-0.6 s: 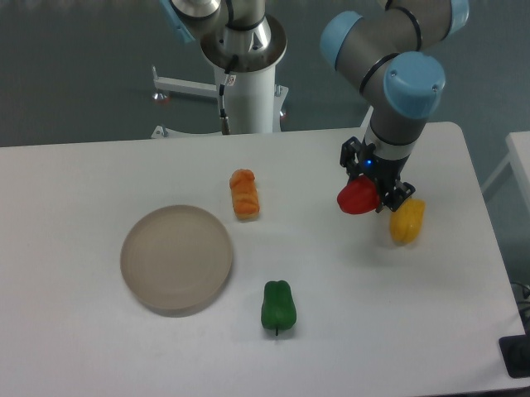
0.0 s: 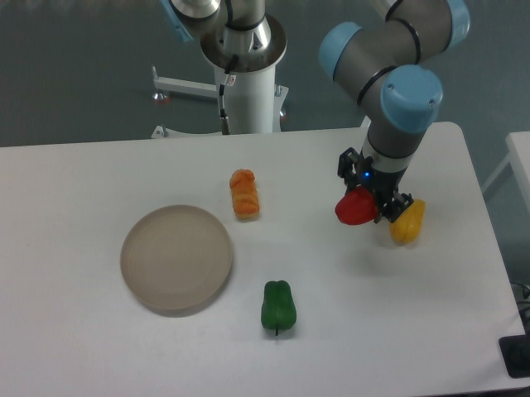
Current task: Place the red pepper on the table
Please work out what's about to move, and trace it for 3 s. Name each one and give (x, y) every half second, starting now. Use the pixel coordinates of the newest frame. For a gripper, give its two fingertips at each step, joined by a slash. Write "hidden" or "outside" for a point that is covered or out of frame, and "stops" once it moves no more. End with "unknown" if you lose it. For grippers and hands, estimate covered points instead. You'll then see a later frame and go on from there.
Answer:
red pepper: (356, 206) (329, 233) (312, 247) (306, 248) stops
gripper: (375, 216)/(357, 200) (337, 248)/(321, 234) (322, 257)/(306, 241) (331, 260)/(301, 230) (366, 241)/(331, 211) (399, 205)/(368, 171) (404, 205)/(372, 171)

